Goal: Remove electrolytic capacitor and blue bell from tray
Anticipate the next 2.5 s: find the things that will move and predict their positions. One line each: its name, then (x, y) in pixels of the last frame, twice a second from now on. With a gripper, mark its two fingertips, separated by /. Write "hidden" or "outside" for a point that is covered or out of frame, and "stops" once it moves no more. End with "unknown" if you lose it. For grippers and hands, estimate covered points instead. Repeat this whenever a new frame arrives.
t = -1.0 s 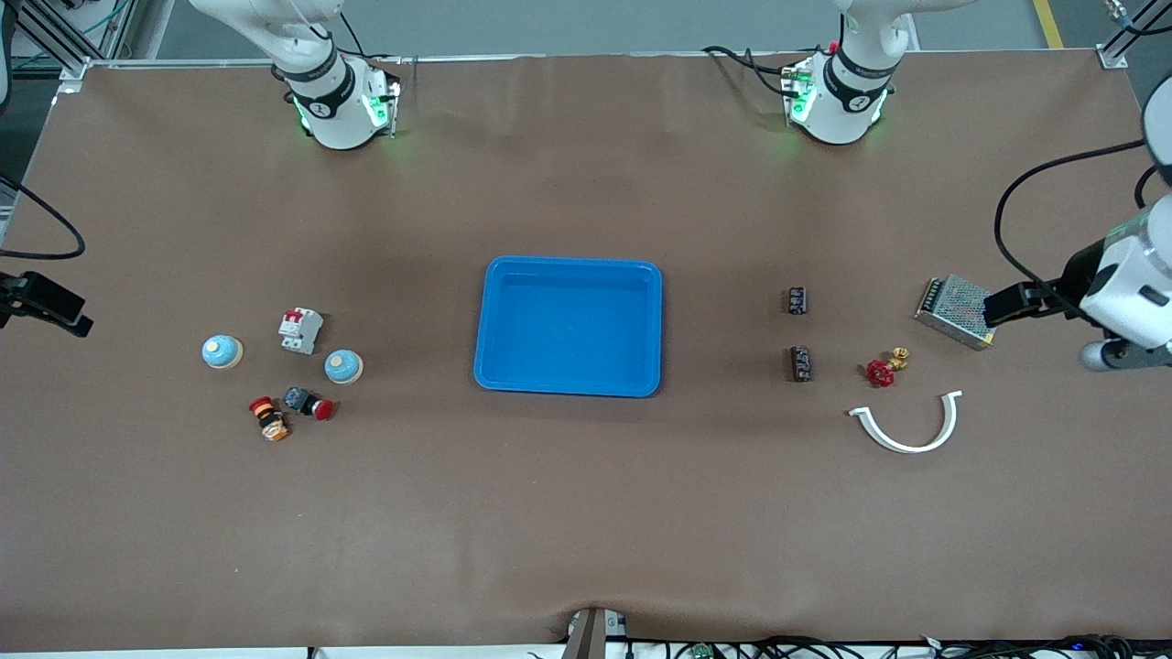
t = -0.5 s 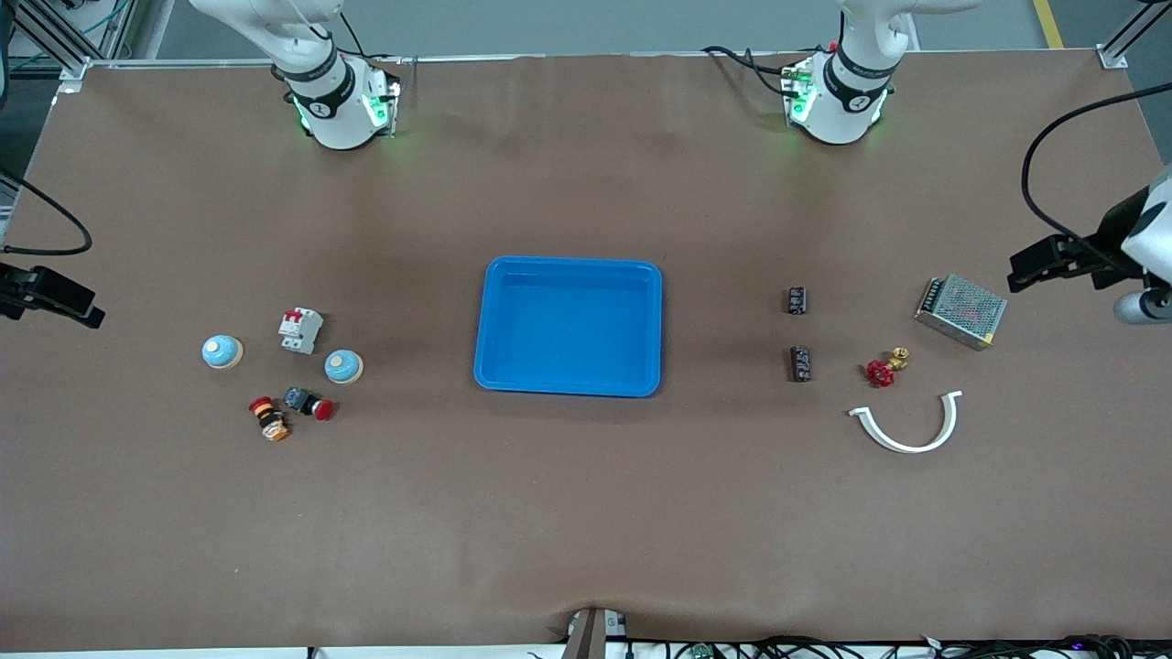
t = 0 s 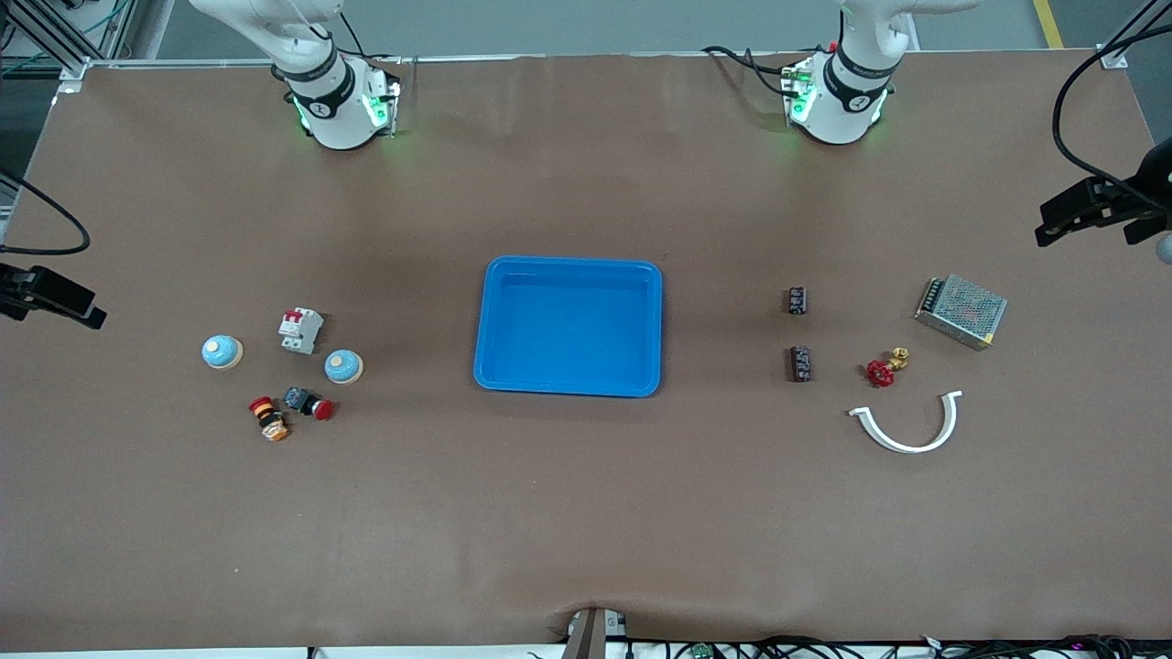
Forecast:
robot's left gripper: (1040, 241)/(1121, 239) (1040, 234)/(1120, 234) (1044, 239)/(1122, 239) (1056, 243)/(1141, 247) stops

